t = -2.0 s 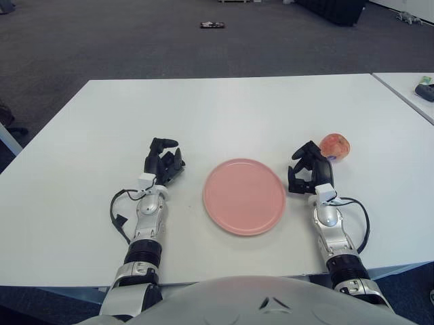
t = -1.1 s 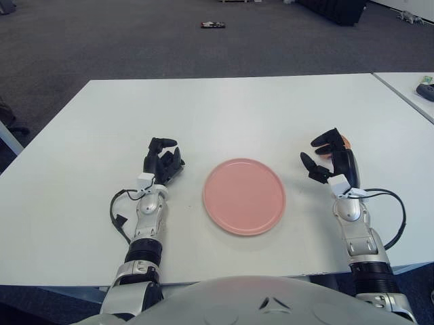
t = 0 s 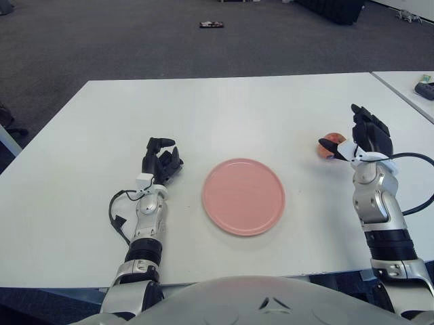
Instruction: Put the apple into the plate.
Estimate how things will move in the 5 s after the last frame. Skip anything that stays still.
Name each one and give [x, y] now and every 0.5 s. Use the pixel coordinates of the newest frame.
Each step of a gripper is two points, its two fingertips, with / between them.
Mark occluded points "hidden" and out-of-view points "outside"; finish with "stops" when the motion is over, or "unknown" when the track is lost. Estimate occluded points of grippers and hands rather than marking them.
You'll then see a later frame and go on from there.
right gripper: [319, 140]/[352, 105] [325, 139]/[364, 104] [321, 138]/[357, 104] [317, 136]/[349, 105] [311, 134]/[341, 103] [303, 141]/[329, 107] [297, 148]/[322, 111] [297, 152]/[323, 114] [311, 153]/[341, 120] [314, 151]/[348, 121] [314, 148]/[347, 120]

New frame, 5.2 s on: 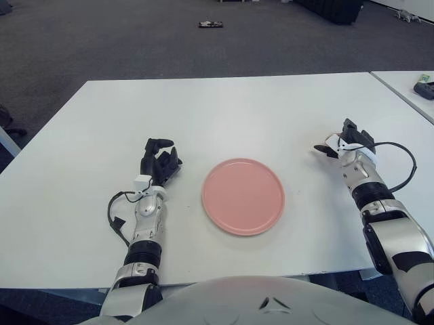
red apple: [338, 146] hidden hidden hidden hidden [326, 140] [322, 135] [319, 129] [300, 128] [282, 127] [267, 147]
right gripper: [314, 146]/[347, 119] [313, 146]/[339, 123] [311, 146]/[332, 127] [310, 145]/[325, 130] [309, 144]/[321, 130] [308, 140]/[319, 127] [310, 133]/[318, 119] [311, 125]/[317, 112] [294, 131]/[295, 110] [276, 136]/[274, 109] [265, 162]/[254, 135]

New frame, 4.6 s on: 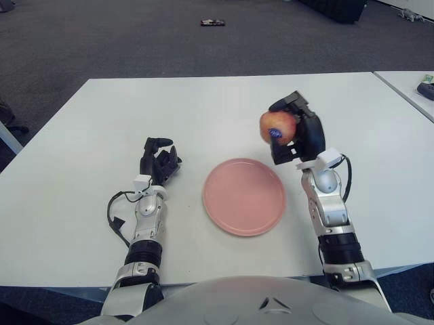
red apple: [278, 127] [264, 152] [253, 172] [252, 179] [253, 183] [249, 186] [245, 186] [243, 185] stops
right gripper: [273, 137]/[269, 109] [263, 169]/[250, 142] [255, 192]/[234, 167] [252, 199]/[231, 177] [250, 205]/[233, 181] [247, 208]/[227, 174] [245, 205]/[226, 160] [244, 199]/[230, 144] [244, 192]/[235, 129] [265, 173]/[261, 121] [300, 145]/[301, 116]

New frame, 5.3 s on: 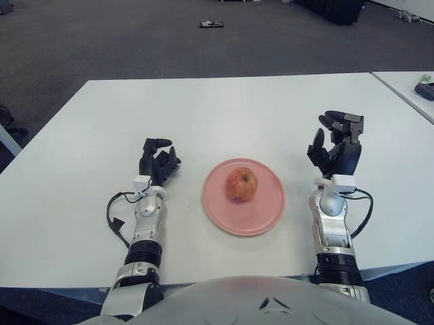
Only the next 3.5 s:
right gripper: [321, 129]/[325, 114] [312, 141]/[319, 130] [304, 153]/[312, 147] [300, 162]/[307, 156] [298, 163]/[304, 158] [302, 160]/[305, 156] stops

